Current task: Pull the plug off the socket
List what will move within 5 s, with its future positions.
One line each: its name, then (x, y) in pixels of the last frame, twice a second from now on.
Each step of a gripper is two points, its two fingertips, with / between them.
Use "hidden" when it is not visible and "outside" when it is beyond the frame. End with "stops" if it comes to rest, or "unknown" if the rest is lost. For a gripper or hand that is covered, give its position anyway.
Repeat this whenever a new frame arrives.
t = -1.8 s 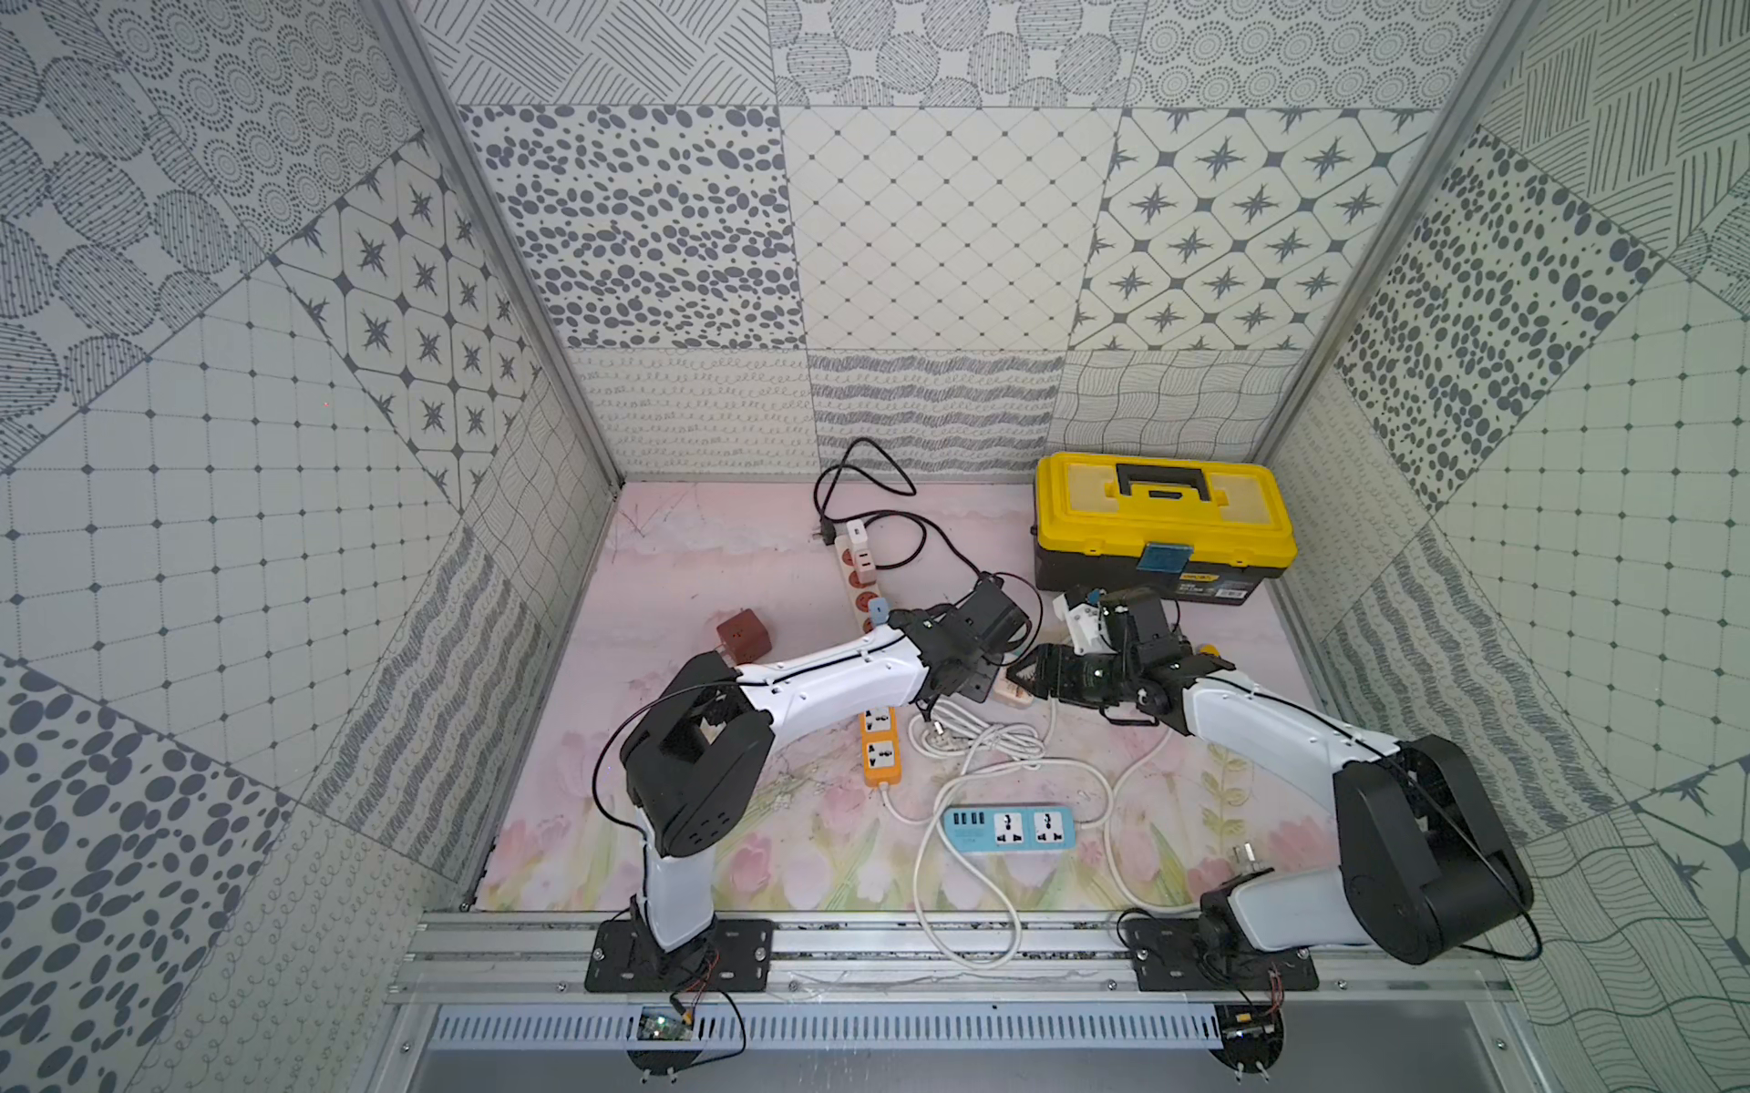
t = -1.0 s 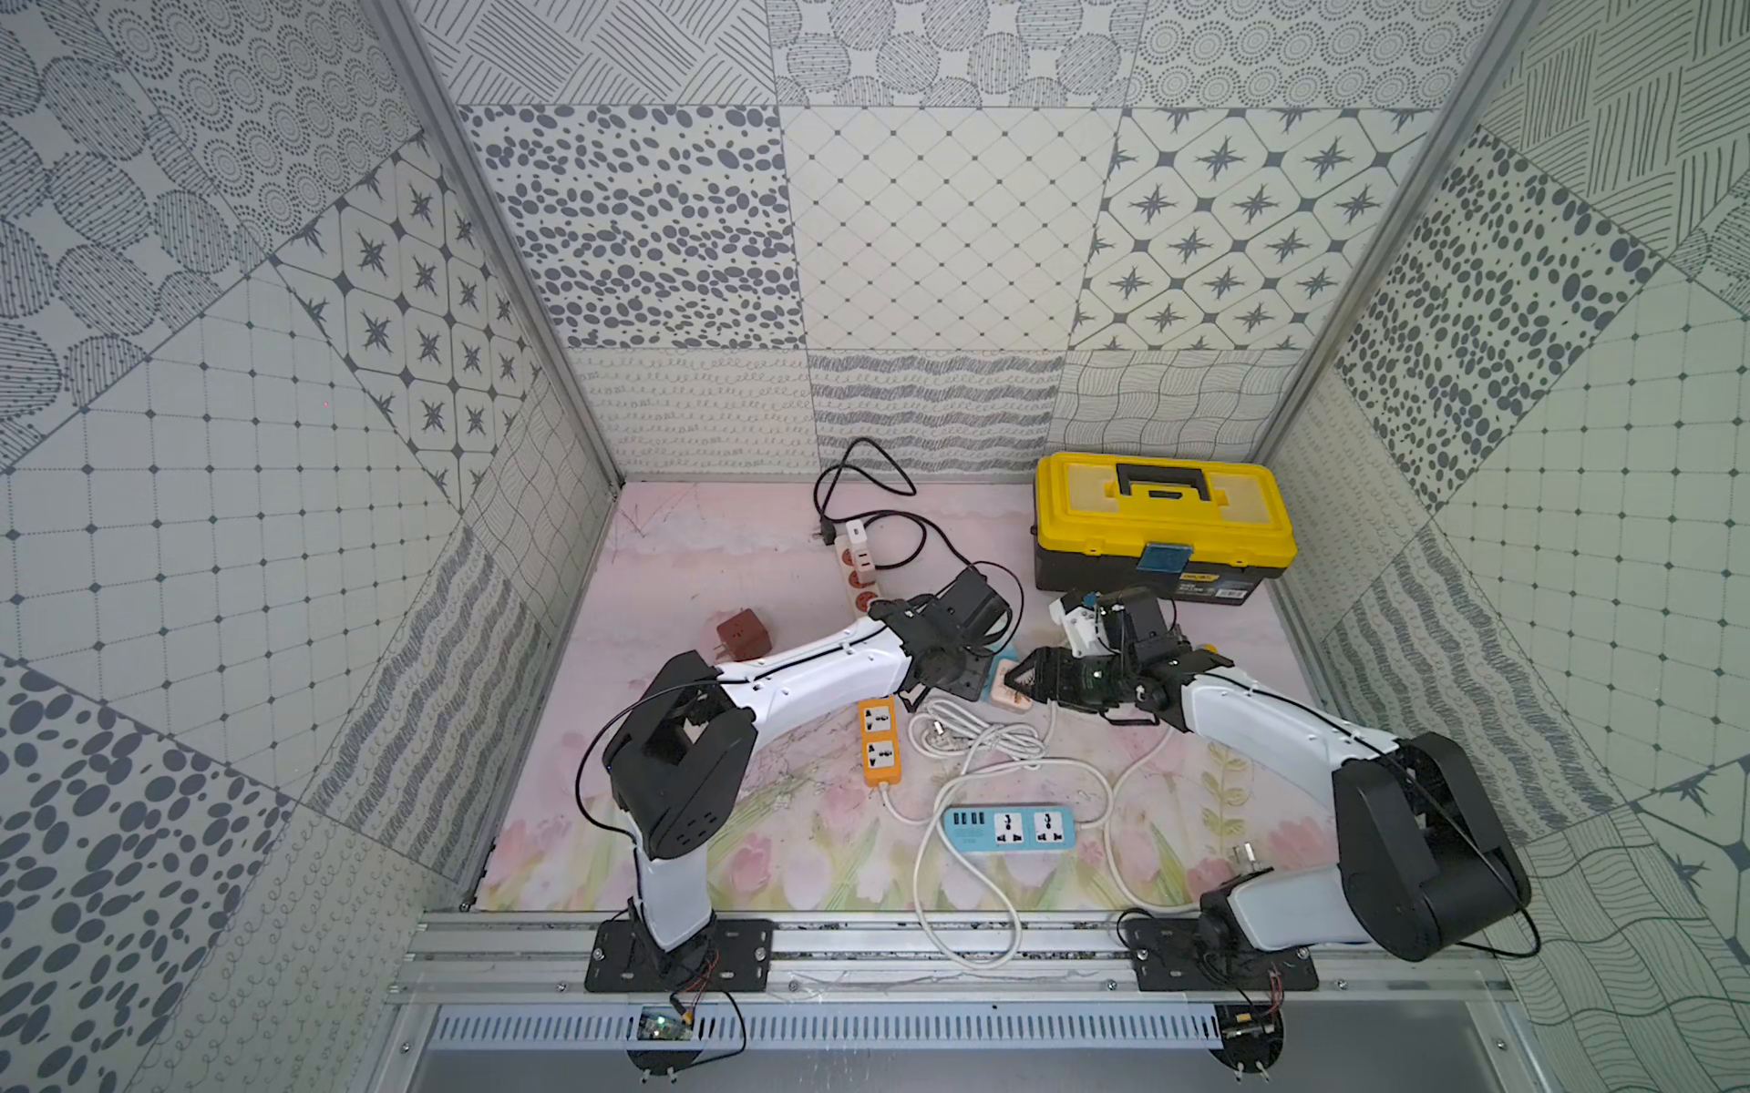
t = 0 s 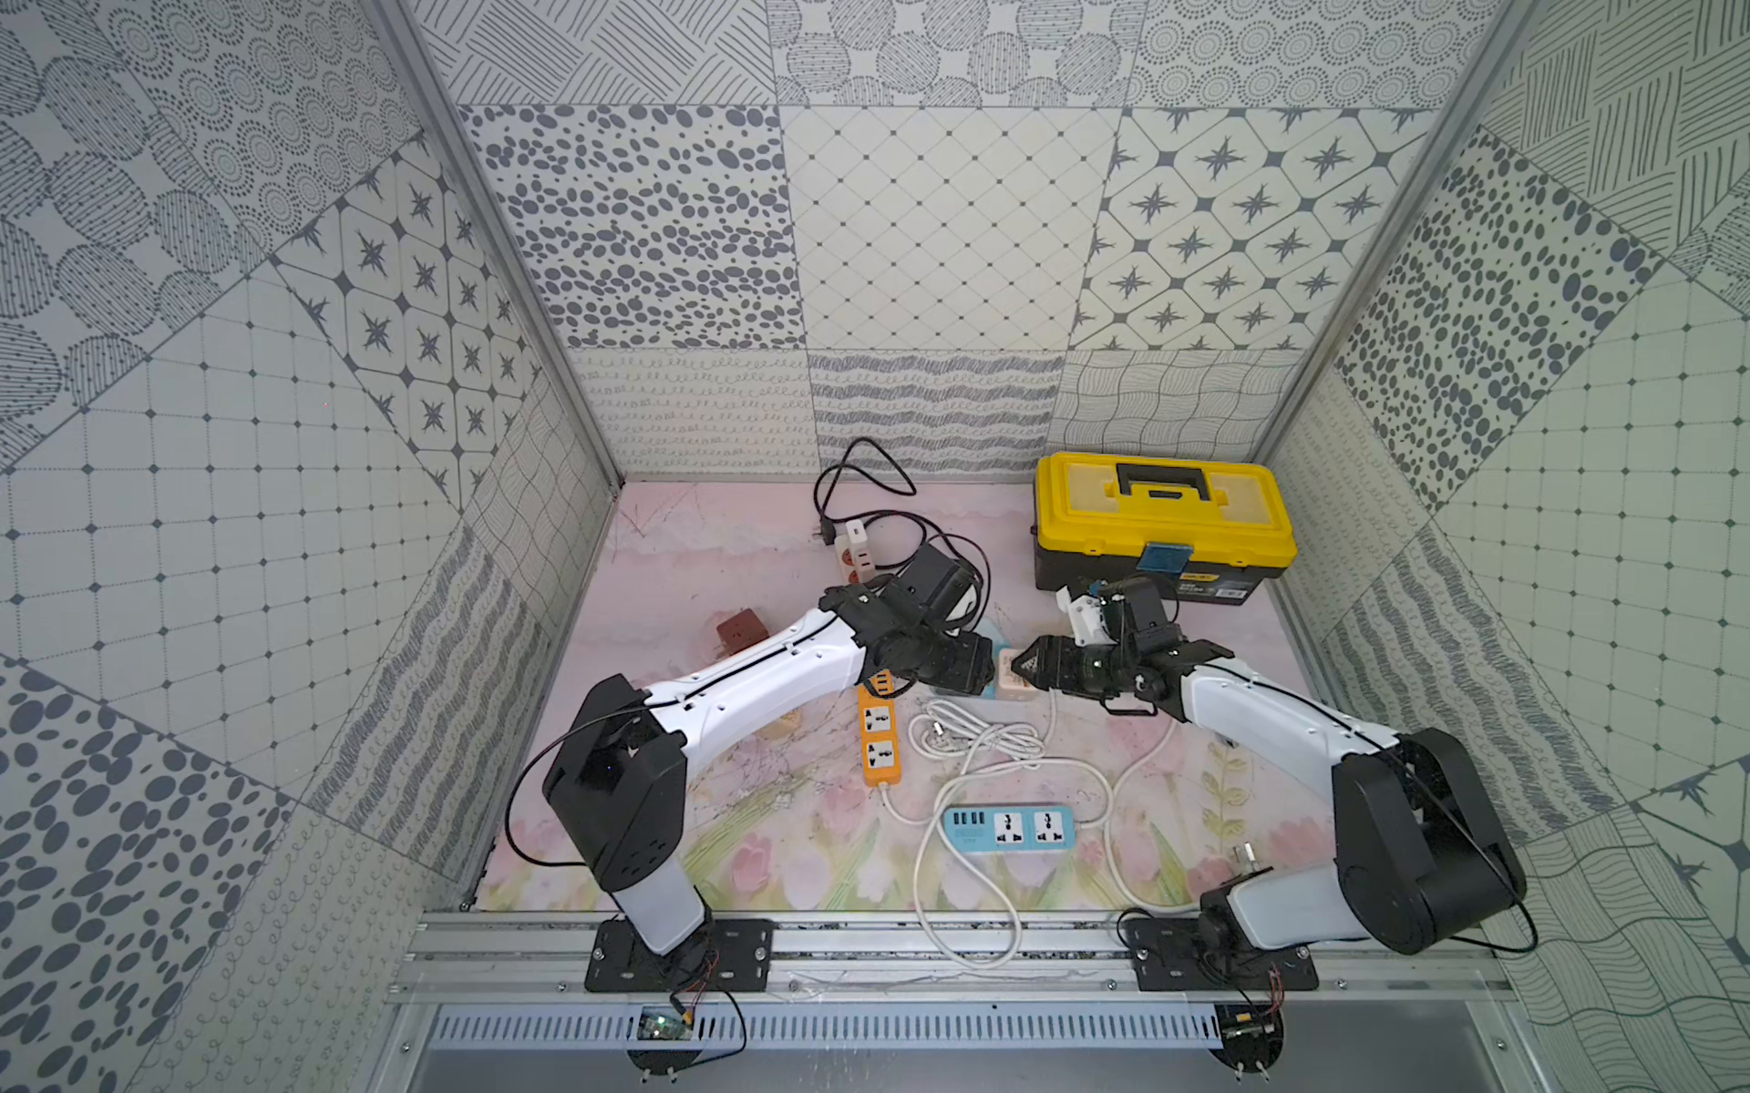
right gripper: (1025, 683)/(1012, 659) (1028, 683)/(1012, 659) (1028, 683)/(1012, 659) (1027, 700)/(1034, 670) (1026, 717)/(1056, 682) (1019, 722)/(1062, 685) (1005, 712)/(1040, 679) (998, 708)/(1031, 675) stops

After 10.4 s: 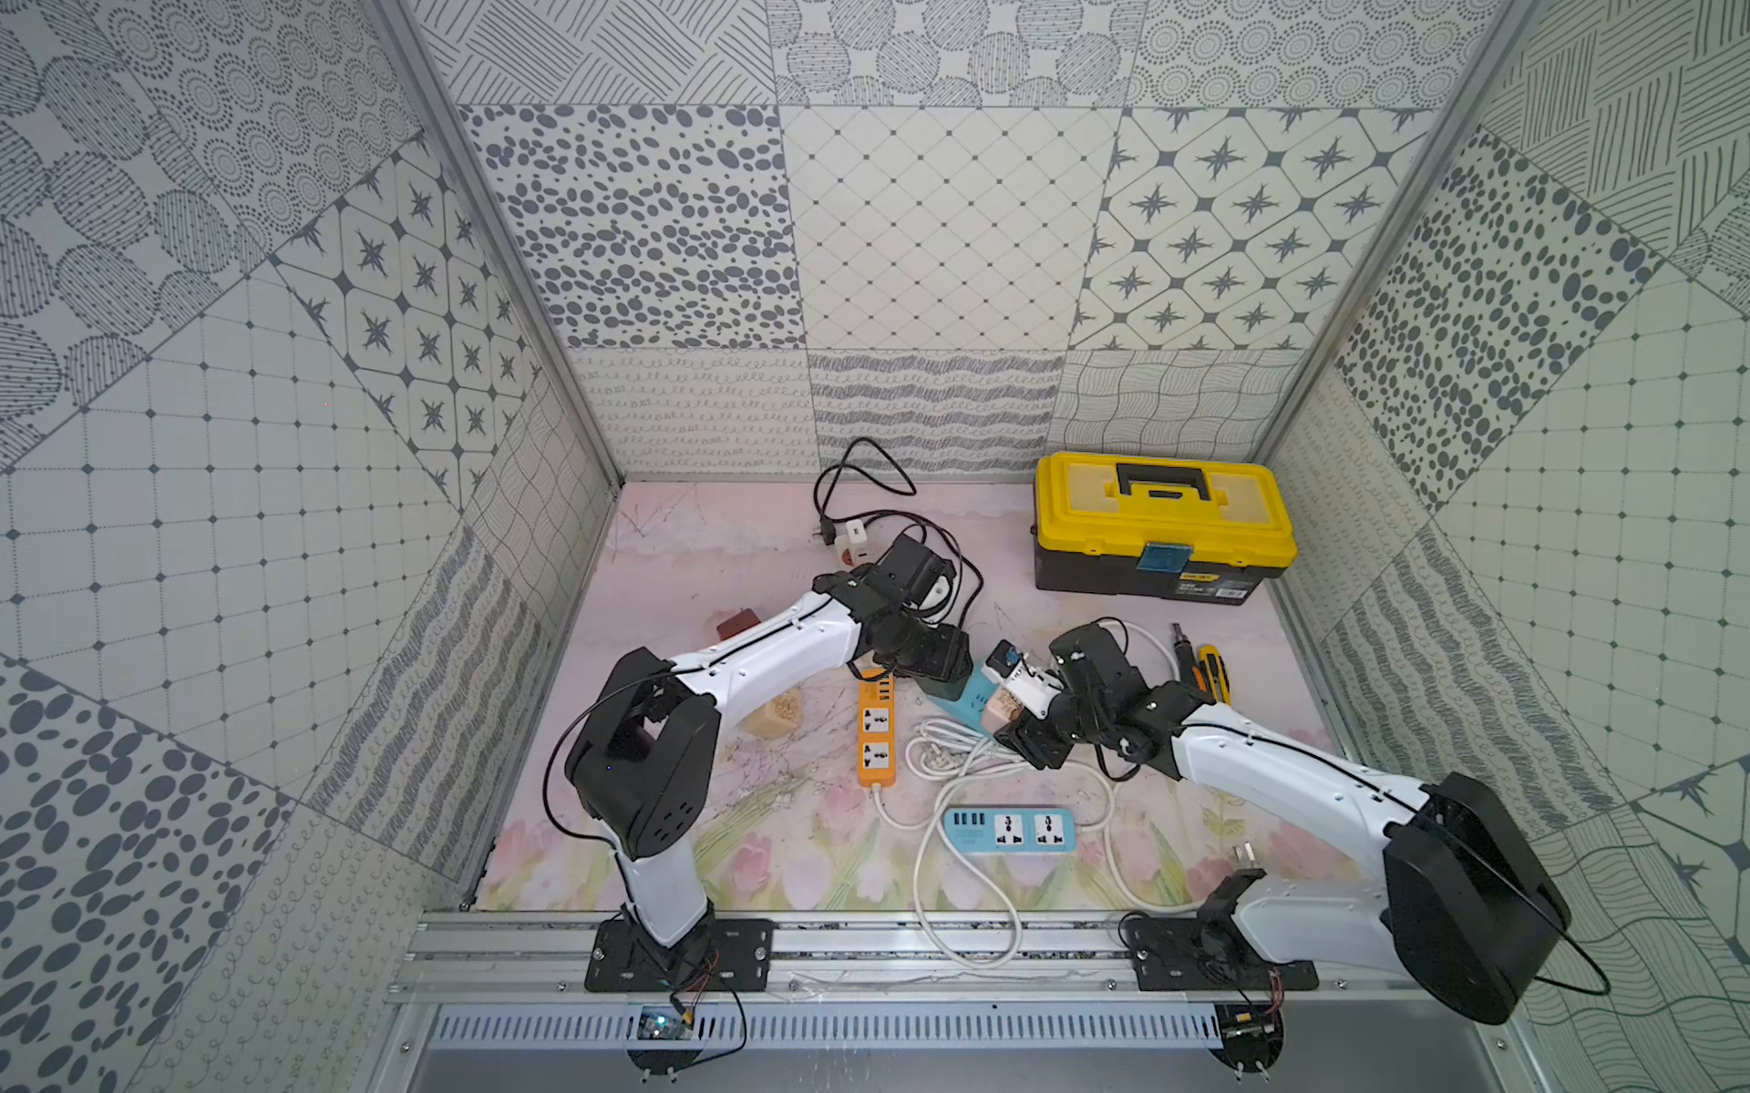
teal triangular socket: (979, 697) (991, 698) (1002, 695) (1003, 694) (999, 691) (994, 699) (998, 700) (1009, 682) stops
dark green cube plug: (946, 672) (957, 677) (964, 668) (967, 661) stops
pink cube plug: (1003, 710) (1012, 708) (1021, 708) (1025, 706) (1021, 696) (1016, 706) (1023, 706) (1036, 684) stops
left gripper: (943, 683)/(971, 661) (954, 691)/(983, 669) (961, 682)/(987, 660) (965, 674)/(991, 653) (956, 662)/(990, 646) (952, 661)/(991, 649) (957, 662)/(996, 646) (968, 651)/(1004, 632) (972, 658)/(1001, 637) stops
right gripper: (995, 735)/(1023, 700) (1009, 724)/(1028, 687) (1043, 676)/(1021, 647) (1030, 667)/(1002, 648) (1023, 662)/(994, 647) (1021, 669)/(995, 652) (1021, 683)/(997, 659) (1022, 694)/(996, 665) (1019, 697)/(992, 668) (1012, 687)/(987, 662) (1014, 679)/(991, 654)

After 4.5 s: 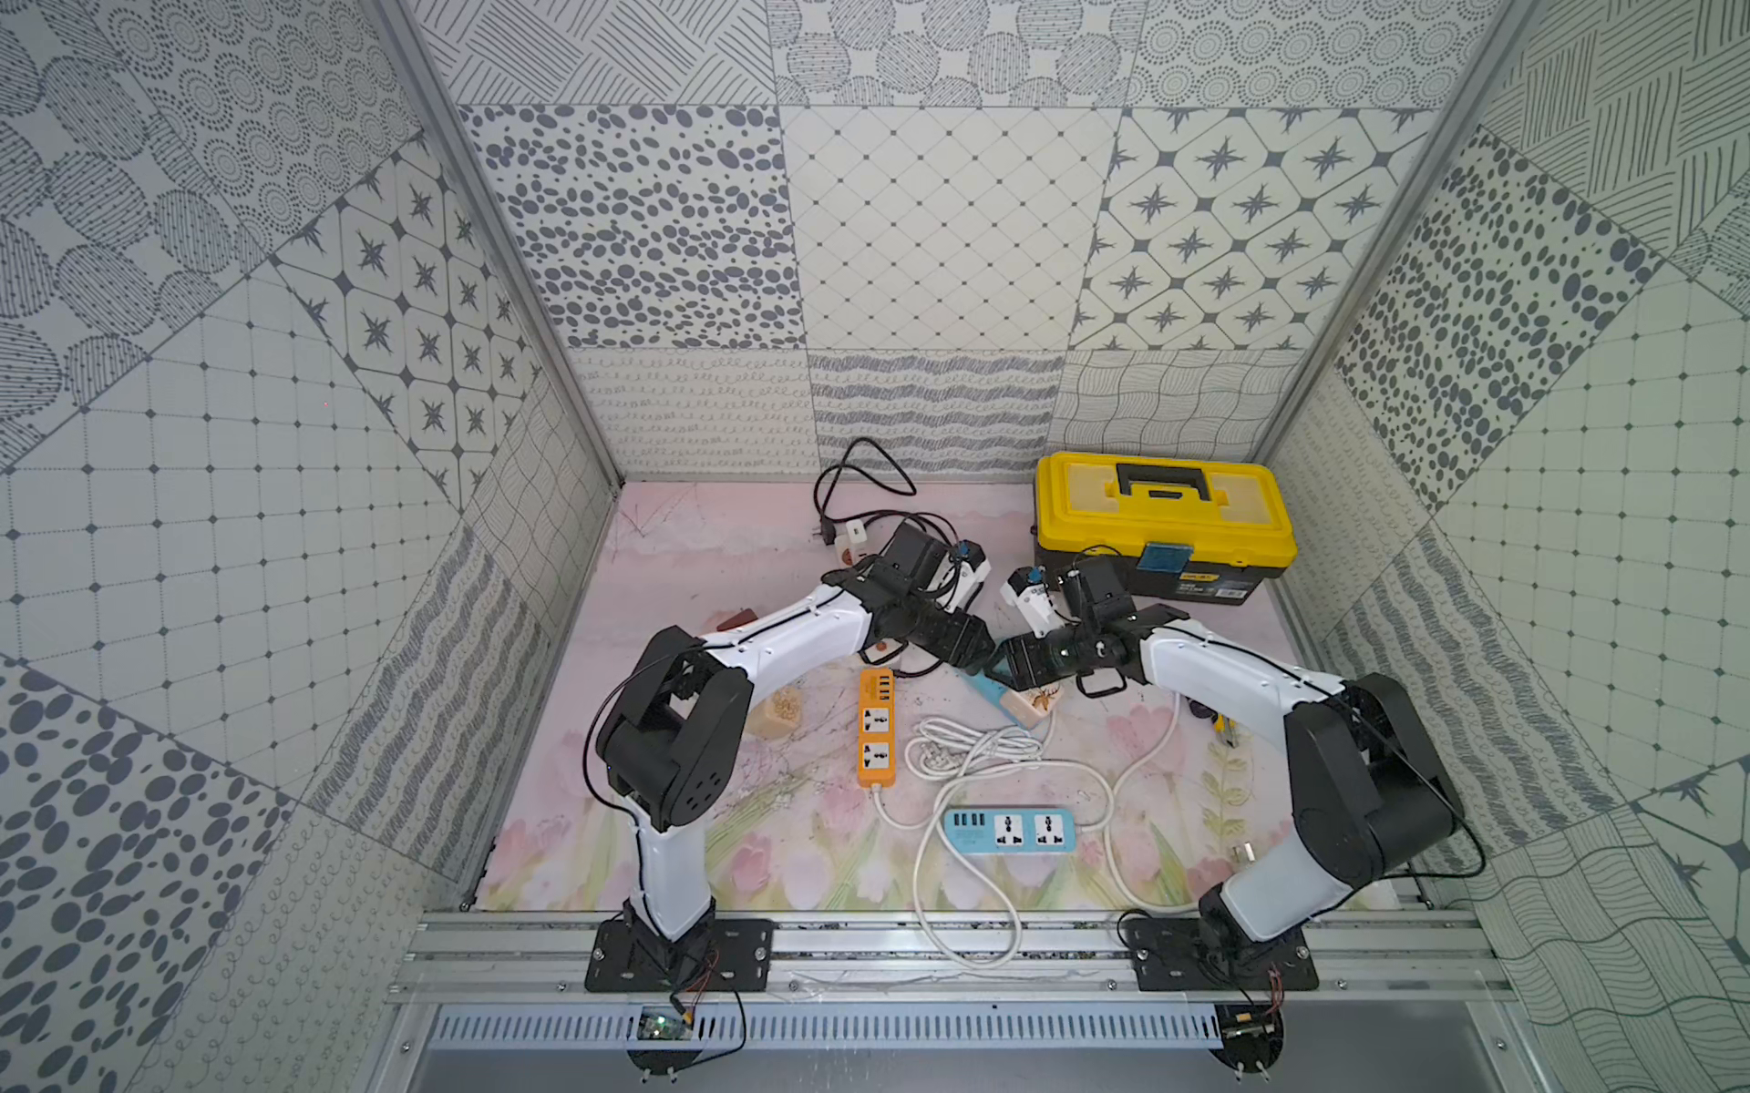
dark green cube plug: (968, 648) (966, 650) (977, 660) (986, 659) (943, 645) (854, 701) (804, 741) (776, 780) (766, 791) hidden hidden
left gripper: (971, 664)/(993, 639) (969, 666)/(991, 641) (976, 680)/(1001, 652) (986, 680)/(1013, 648) (946, 669)/(975, 636) (843, 721)/(880, 706) (782, 733)/(836, 724) (919, 776)/(964, 745) (1048, 773)/(1085, 736) (1050, 755)/(1086, 726) (1035, 744)/(1069, 715)
right gripper: (1012, 686)/(987, 661) (1014, 678)/(991, 653) (1021, 663)/(998, 640) (1030, 660)/(1007, 636) (1046, 650)/(1016, 626) (1065, 663)/(1035, 623) (1084, 689)/(1052, 638) (1105, 705)/(1072, 664) (1129, 717)/(1102, 677) (1128, 719)/(1103, 680) (1108, 721)/(1083, 685)

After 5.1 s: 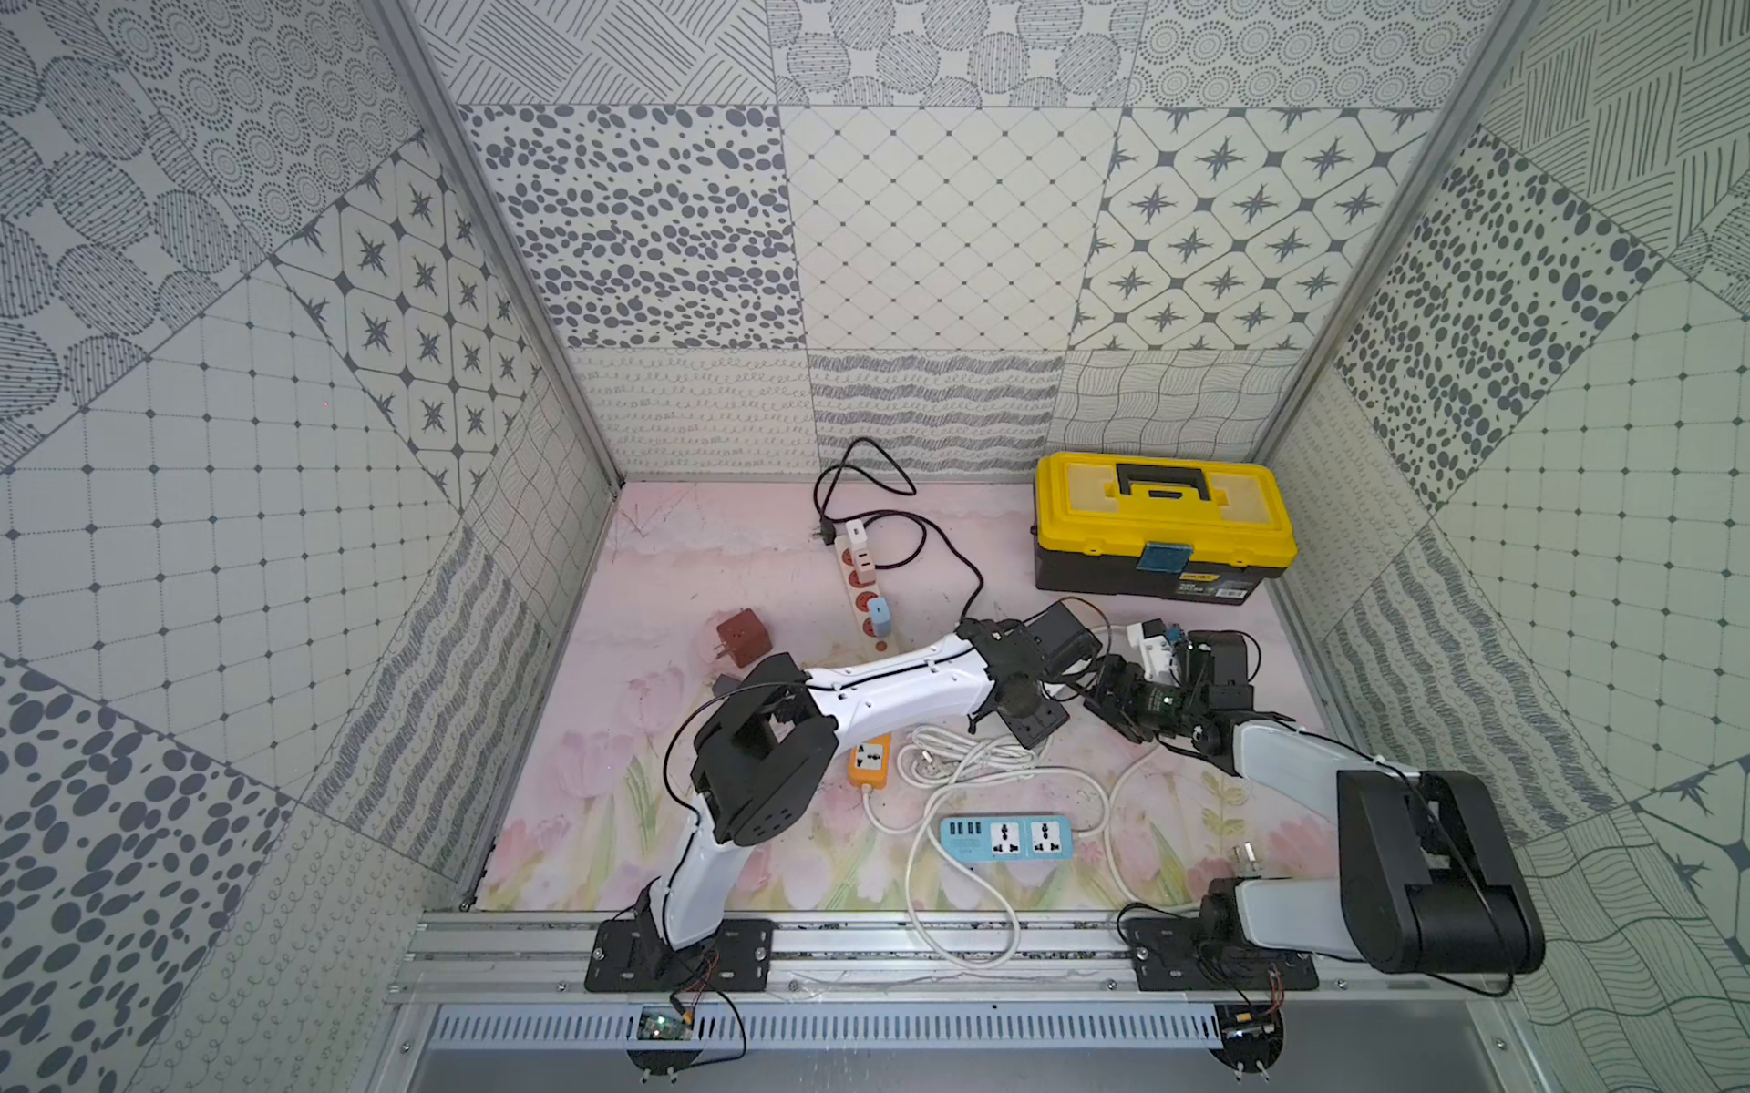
left gripper: (1034, 743)/(1066, 713) (1003, 730)/(1036, 700) (996, 722)/(1029, 694) (1007, 747)/(1040, 716) (993, 751)/(1028, 719) (1009, 742)/(1044, 711) (943, 729)/(977, 695) (864, 713)/(894, 675) (789, 705)/(829, 679) (764, 694)/(814, 668) (807, 693)/(825, 654)
right gripper: (1105, 721)/(1080, 686) (1064, 708)/(1039, 675) (1053, 687)/(1024, 657) (1065, 695)/(1040, 670) (1055, 705)/(1028, 675) (1074, 694)/(1049, 669) (1070, 693)/(1045, 666) (1066, 691)/(1042, 664) (1064, 693)/(1040, 664) (1088, 692)/(1061, 656) (1075, 707)/(1041, 661)

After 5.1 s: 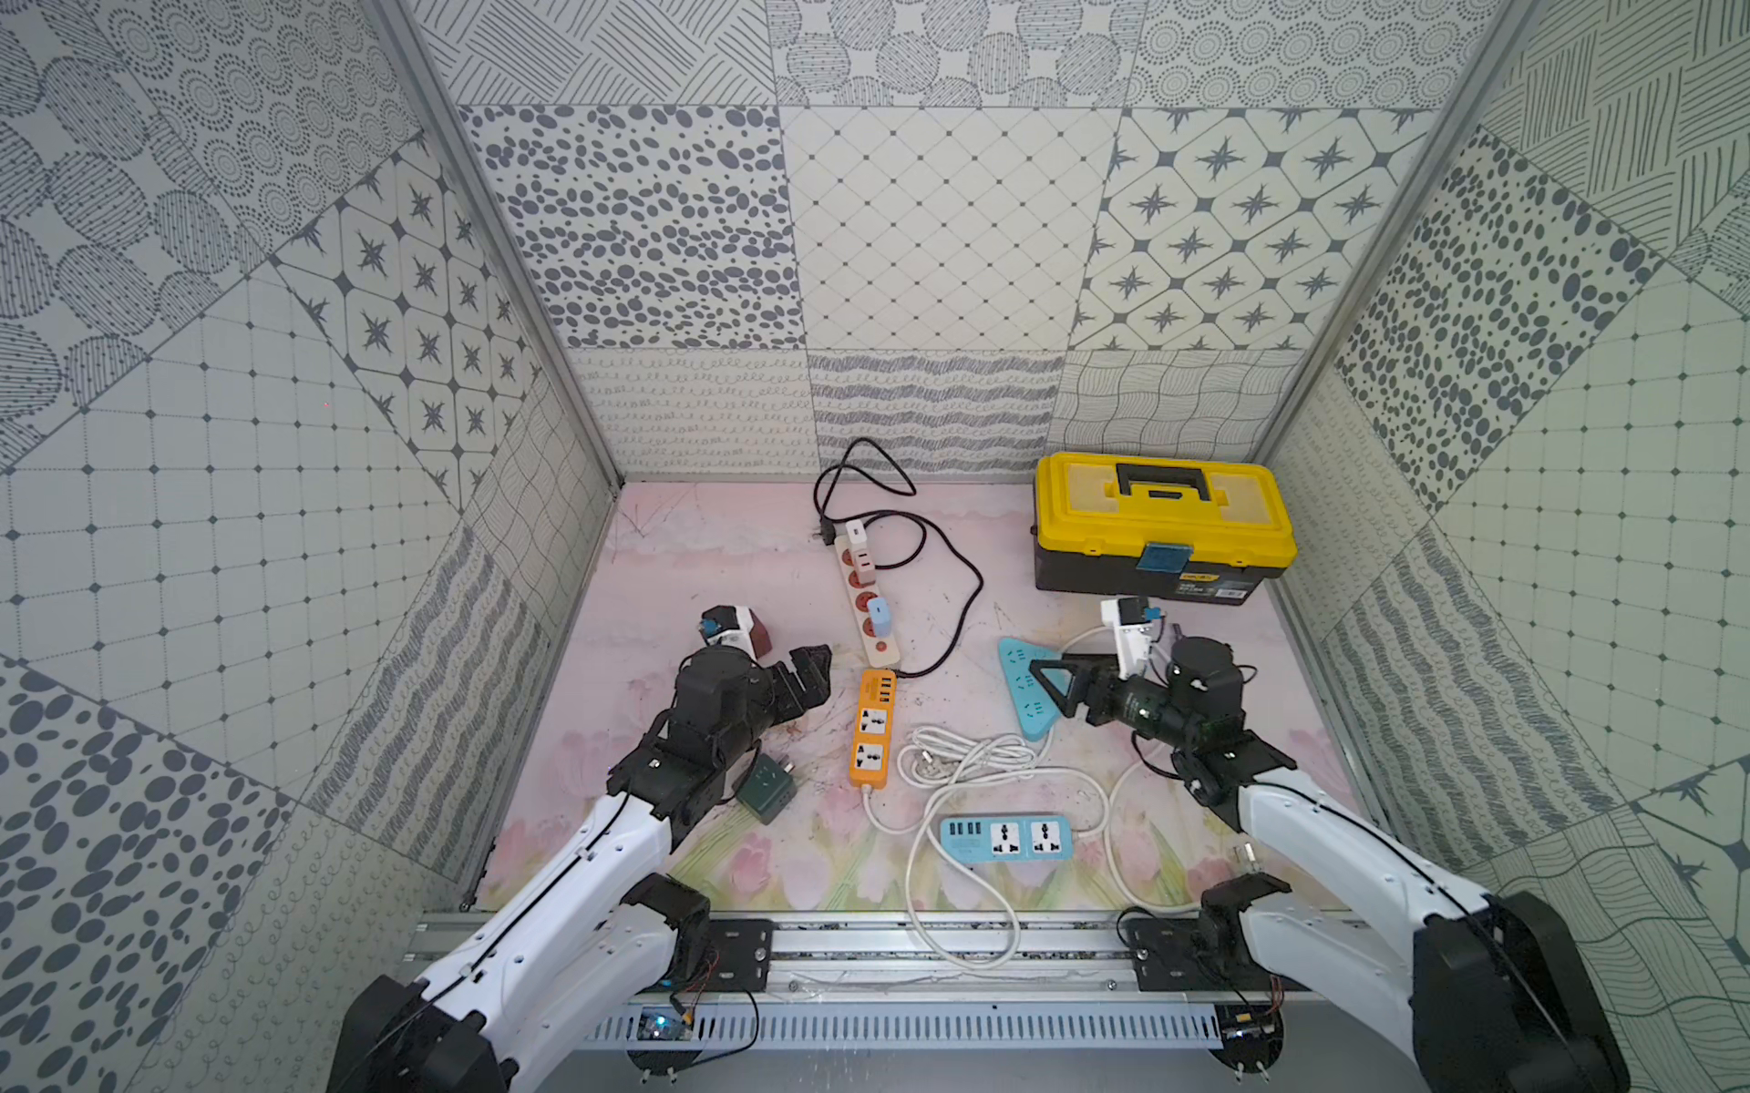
white power strip with red sockets: (867, 593) (867, 593) (866, 593) (862, 595) (903, 616) (936, 636) (942, 647) (944, 650) (949, 644) stops
small light blue plug: (878, 612) (878, 612) hidden hidden hidden hidden (970, 664) (968, 664) hidden hidden hidden
left gripper: (823, 694)/(828, 650) (815, 683)/(826, 639) (809, 692)/(820, 645) (809, 694)/(820, 647) (813, 693)/(827, 650) (861, 694)/(881, 658) (903, 693)/(928, 661) (917, 686)/(941, 656) stops
right gripper: (1066, 713)/(1031, 664) (883, 697)/(856, 661) (860, 672)/(843, 634) (867, 670)/(849, 632) (930, 693)/(910, 653) (973, 720)/(950, 684) (986, 726)/(961, 691) (988, 705)/(963, 671) (974, 701)/(952, 665) (974, 690)/(955, 654) (979, 678)/(957, 642)

